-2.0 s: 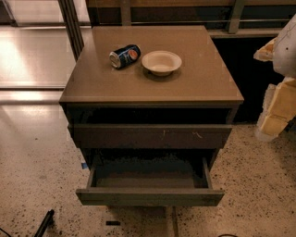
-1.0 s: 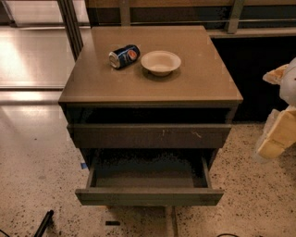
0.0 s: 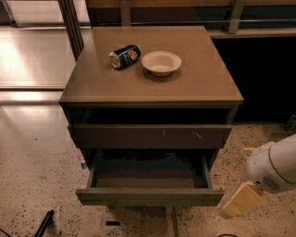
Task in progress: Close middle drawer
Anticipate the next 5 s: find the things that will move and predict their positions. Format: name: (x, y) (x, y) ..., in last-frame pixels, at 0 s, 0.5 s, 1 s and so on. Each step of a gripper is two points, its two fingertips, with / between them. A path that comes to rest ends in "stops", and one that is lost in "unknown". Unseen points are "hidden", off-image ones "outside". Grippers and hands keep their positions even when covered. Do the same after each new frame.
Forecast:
robot gripper: (222, 216)/(243, 150) (220, 207)/(235, 161) (221, 189)/(225, 176) (221, 188)/(222, 185) (218, 197)/(219, 193) (208, 200)/(209, 197) (204, 203)/(206, 199) (205, 204)/(206, 201) (203, 207)/(205, 204) (199, 202)/(200, 199) (194, 198)/(196, 195)

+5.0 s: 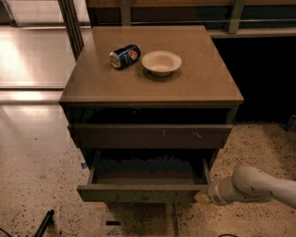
gray wooden drawer: (150, 175) (150, 168) (150, 163) (150, 162) (150, 159) (150, 155) stops
robot gripper: (194, 198)/(196, 195) (187, 189)/(189, 186) (183, 185)/(185, 183) (182, 183)/(184, 181) (183, 179)/(185, 177) (184, 173)/(186, 170) (185, 171)/(187, 168) (186, 171)/(188, 169) (190, 170)/(192, 168) (194, 168)/(196, 166) (209, 179)/(210, 175)

